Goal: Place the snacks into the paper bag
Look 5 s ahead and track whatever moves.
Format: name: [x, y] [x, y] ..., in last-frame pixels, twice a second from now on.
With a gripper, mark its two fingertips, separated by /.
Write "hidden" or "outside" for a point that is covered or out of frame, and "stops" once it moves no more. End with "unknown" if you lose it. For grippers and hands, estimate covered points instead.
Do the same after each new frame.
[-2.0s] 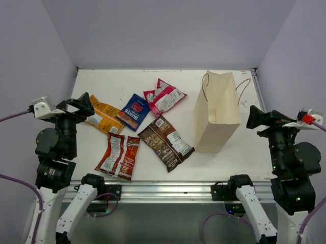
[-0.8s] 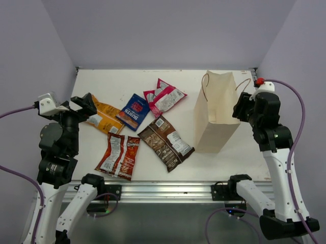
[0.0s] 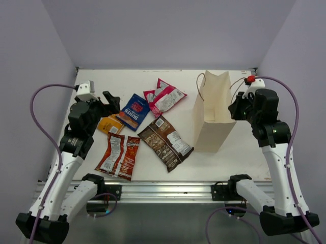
pink and white snack bag: [165, 97] [165, 97] [165, 97] [165, 97] [165, 97] [165, 97] [165, 96] [172, 57] [196, 62] [214, 75] [209, 81]
robot's left gripper: [100, 100]/[118, 98] [108, 100]/[125, 99] [109, 101]/[126, 100] [132, 110]/[148, 110] [142, 108]/[155, 108] [150, 106]/[161, 107] [158, 104]/[158, 104] [169, 66]/[169, 66] [194, 66]/[194, 66] [216, 81]/[216, 82] [217, 86]/[217, 86]
robot's right gripper: [229, 107]/[229, 107] [220, 106]/[220, 106] [229, 103]/[229, 103] stops

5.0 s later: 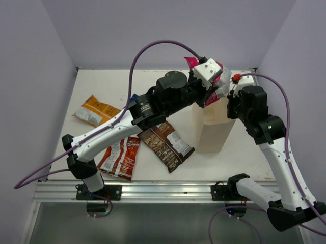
pink and white snack bag: [210, 81] [199, 88] [210, 92] [214, 95] [212, 112] [212, 116] stops
robot's left gripper: [217, 86]/[217, 86] [208, 99]/[208, 99] [217, 107]/[217, 107] [224, 106]/[226, 109] [219, 93]/[228, 105] [132, 99]/[146, 101] [149, 137]/[162, 138] [147, 149]/[157, 147] [149, 148]/[159, 147] [150, 146]/[160, 145] [157, 139]/[159, 139]

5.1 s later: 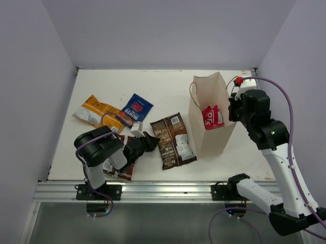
brown snack bag: [173, 141] [169, 114] [184, 81] [207, 69] [224, 80] [216, 99] [209, 106] stops
robot's left gripper: [159, 138]/[159, 138] [163, 117]/[163, 117] [177, 77]/[177, 77] [222, 55]/[222, 55] [223, 78]/[223, 78] [217, 92]/[217, 92] [219, 88]/[228, 97] [127, 92]/[142, 90] [109, 120]/[121, 116] [113, 120]/[122, 117] [118, 117]/[126, 114]

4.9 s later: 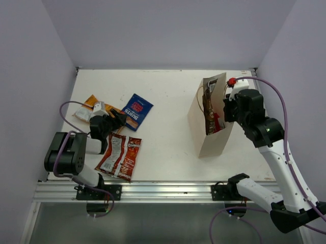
blue Burts snack bag: [134, 112] [144, 107] [147, 105] [145, 102] [159, 107] [162, 109] [162, 109] [162, 107] [168, 88] [182, 46] [228, 72]
robot's left gripper: [117, 118]/[126, 115] [125, 108]/[126, 108] [128, 104]/[128, 104] [139, 89]/[139, 89] [150, 81]/[151, 81] [148, 104]/[162, 106] [144, 106]/[158, 107] [147, 105]/[156, 106] [152, 105]/[152, 105] [162, 42]/[162, 42] [212, 70]/[213, 71]

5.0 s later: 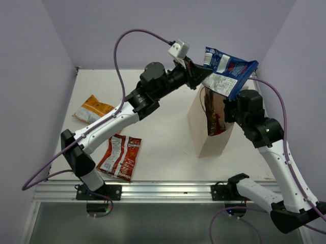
blue Burts snack bag: [228, 72] [227, 77] [220, 89] [219, 93] [213, 101] [207, 109] [203, 113] [202, 114] stops
red Doritos bag: [120, 157] [120, 157] [120, 157] [120, 157] [120, 157] [120, 157] [120, 157] [120, 157] [119, 156] [116, 151] [133, 113]
robot's left gripper: [211, 69]/[212, 69] [215, 74]/[215, 74] [209, 90]/[209, 90] [208, 84]/[208, 84] [199, 92]/[199, 92] [198, 86]/[213, 97] [124, 78]/[145, 75] [110, 129]/[127, 124] [105, 147]/[122, 141] [115, 140]/[116, 139] [130, 106]/[130, 106]

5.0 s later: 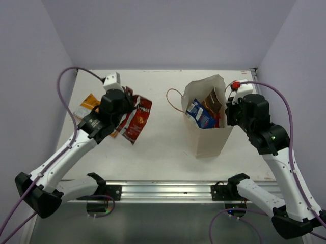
red Doritos bag: [132, 115] [160, 69] [205, 72] [212, 64] [217, 72] [211, 107] [207, 115] [206, 114] [205, 113] stops
robot's left gripper: [132, 99]/[132, 99] [171, 46]/[171, 46] [216, 52]/[216, 52] [225, 43]/[225, 43] [230, 43]/[230, 43] [223, 100]/[223, 100] [212, 112]/[221, 118] [166, 60]/[188, 67] [97, 117]/[112, 107] [90, 130]/[101, 117] [98, 118]/[101, 115]

